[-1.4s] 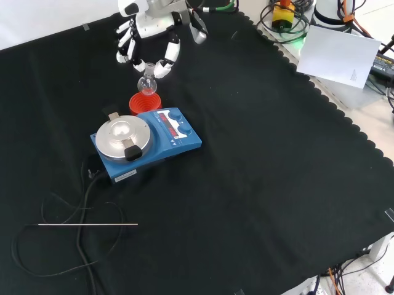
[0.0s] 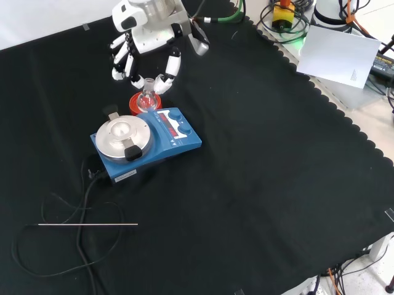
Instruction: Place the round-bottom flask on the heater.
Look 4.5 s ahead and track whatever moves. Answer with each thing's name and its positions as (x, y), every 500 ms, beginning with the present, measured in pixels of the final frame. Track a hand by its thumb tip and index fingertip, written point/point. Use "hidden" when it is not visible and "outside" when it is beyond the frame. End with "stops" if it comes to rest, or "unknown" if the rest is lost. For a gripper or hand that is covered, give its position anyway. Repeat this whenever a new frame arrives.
round-bottom glass flask: (147, 98) (137, 104) (128, 110) (118, 116) (118, 118) (119, 120) stops
white robot hand: (157, 91)/(141, 85) (147, 98)/(131, 92) (137, 104)/(121, 99) (127, 111)/(111, 105) (126, 112)/(111, 107) (125, 114)/(110, 110) (124, 116)/(110, 112) (125, 114)/(110, 109) (127, 114)/(103, 107) (129, 116)/(93, 106)

